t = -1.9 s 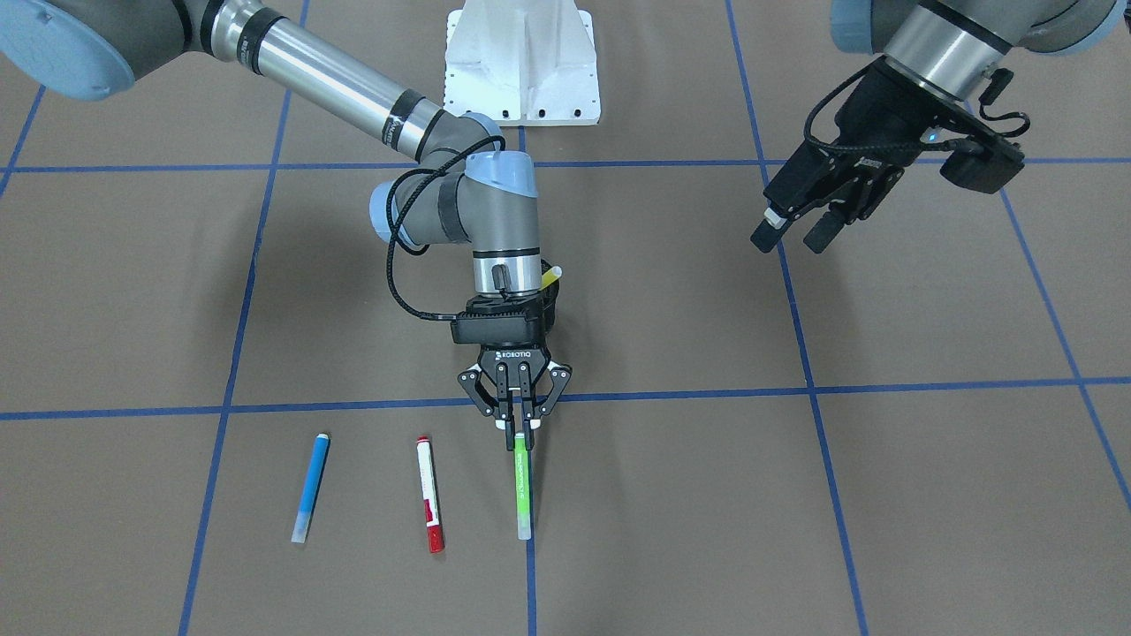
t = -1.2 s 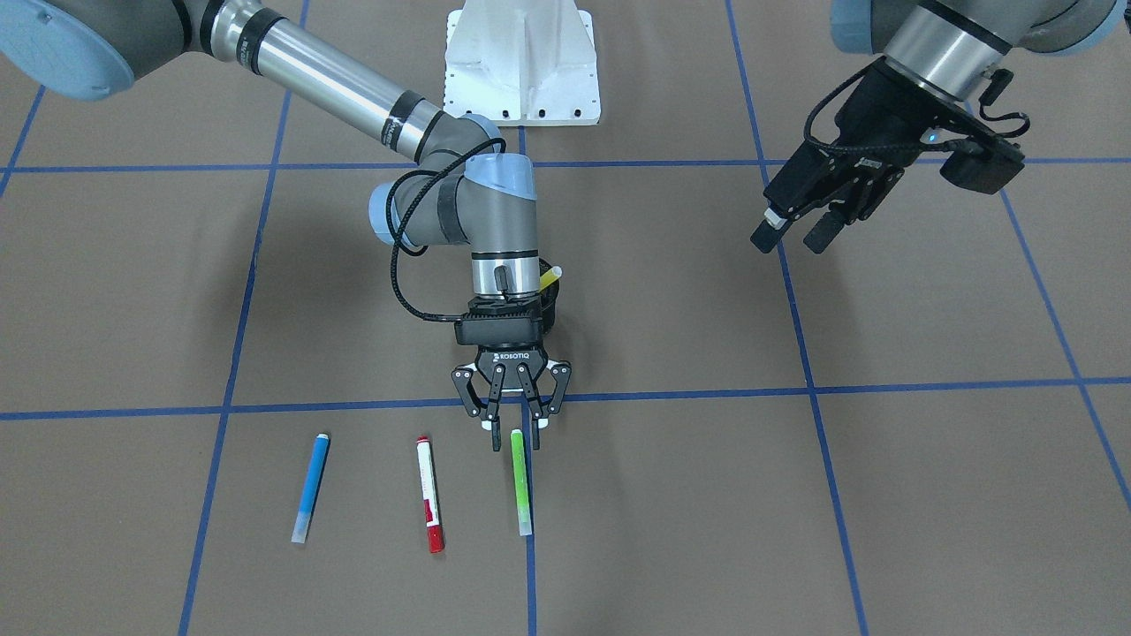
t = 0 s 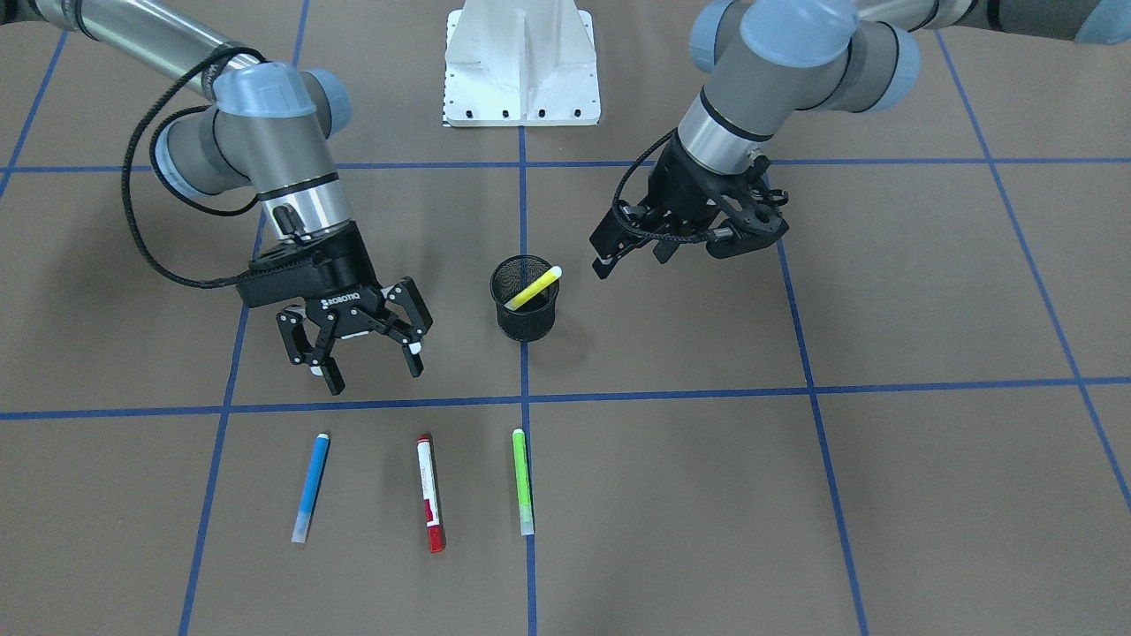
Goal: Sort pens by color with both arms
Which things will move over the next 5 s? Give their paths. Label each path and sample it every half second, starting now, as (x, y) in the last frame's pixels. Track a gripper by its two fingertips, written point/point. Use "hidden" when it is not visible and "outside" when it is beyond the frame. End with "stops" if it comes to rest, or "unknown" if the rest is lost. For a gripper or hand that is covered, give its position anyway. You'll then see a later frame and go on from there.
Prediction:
robot's left gripper: (657, 261)/(601, 273) (623, 254)/(570, 272) (605, 259)/(555, 281) (593, 279)/(545, 297) (566, 262)/(523, 288) (552, 255)/(514, 281) (558, 260)/(520, 286) (557, 265)/(524, 289) (555, 268)/(526, 289) (546, 277)/(535, 285) (544, 277)/(536, 283)
robot's right gripper: (418, 378)/(346, 394) (325, 330)/(260, 348) (262, 307)/(204, 323) (246, 320)/(191, 329) (245, 323)/(191, 331) (244, 325)/(189, 332) stops

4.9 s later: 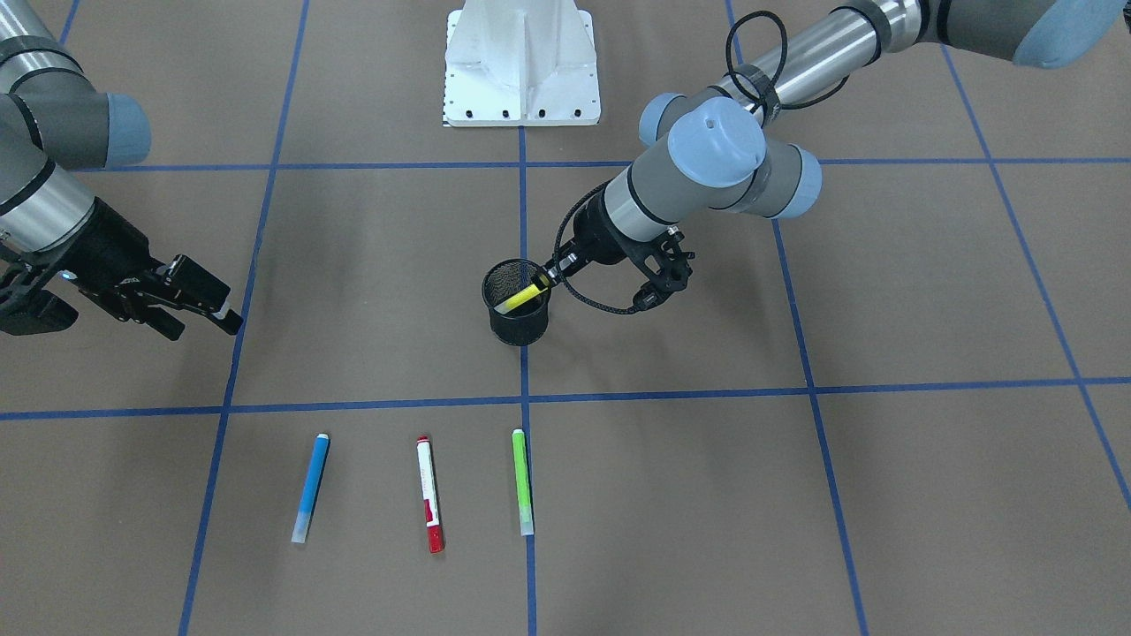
yellow marker pen: (527, 293) (523, 285) (572, 334) (626, 390) (659, 433) (660, 456) (661, 479) (659, 493) (653, 495) (643, 492) (634, 489)
robot's left gripper: (545, 278)/(537, 284) (550, 263)/(542, 268) (593, 267)/(585, 271) (657, 350)/(649, 353) (678, 390)/(667, 393) (672, 437)/(661, 441) (666, 446)/(654, 450) (663, 456)/(652, 460) (662, 458)/(651, 462) (675, 452)/(645, 464) (698, 421)/(632, 433)

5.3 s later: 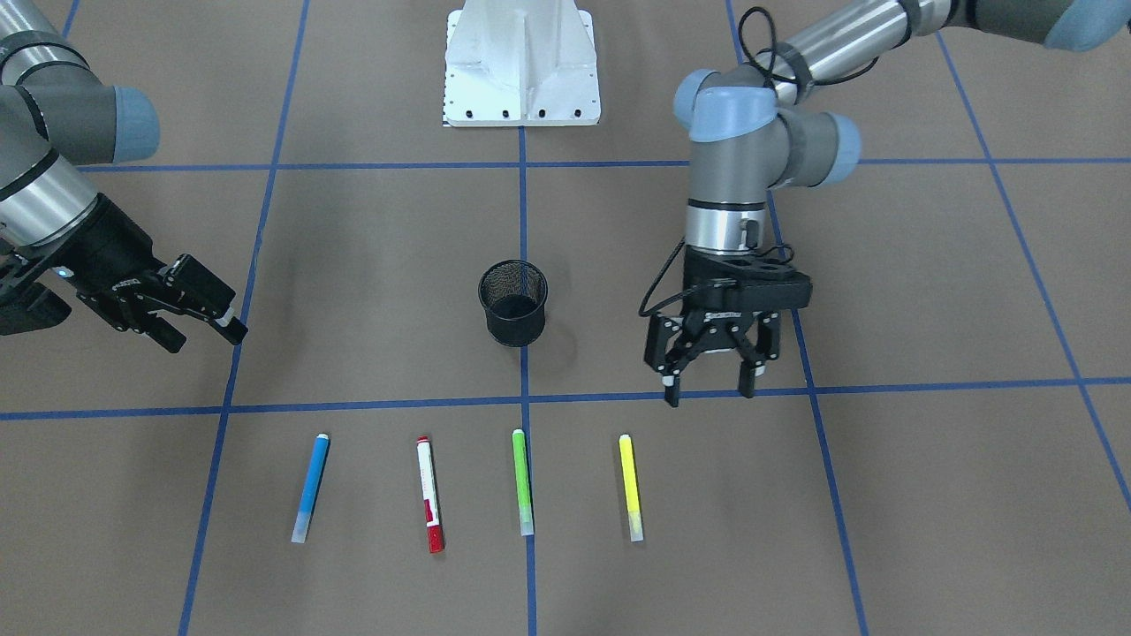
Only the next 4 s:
robot's left gripper: (780, 385)/(709, 391) (994, 327)/(916, 323) (1078, 267)/(1004, 258) (1098, 246)/(1027, 238) (1097, 246)/(1028, 239) (1097, 248)/(1027, 239) (1095, 249)/(1025, 240) (1097, 242)/(1028, 234) (1099, 241)/(1029, 232)
robot's right gripper: (231, 343)/(174, 351) (133, 374)/(66, 379) (32, 347)/outside (17, 331)/outside outside outside outside outside outside

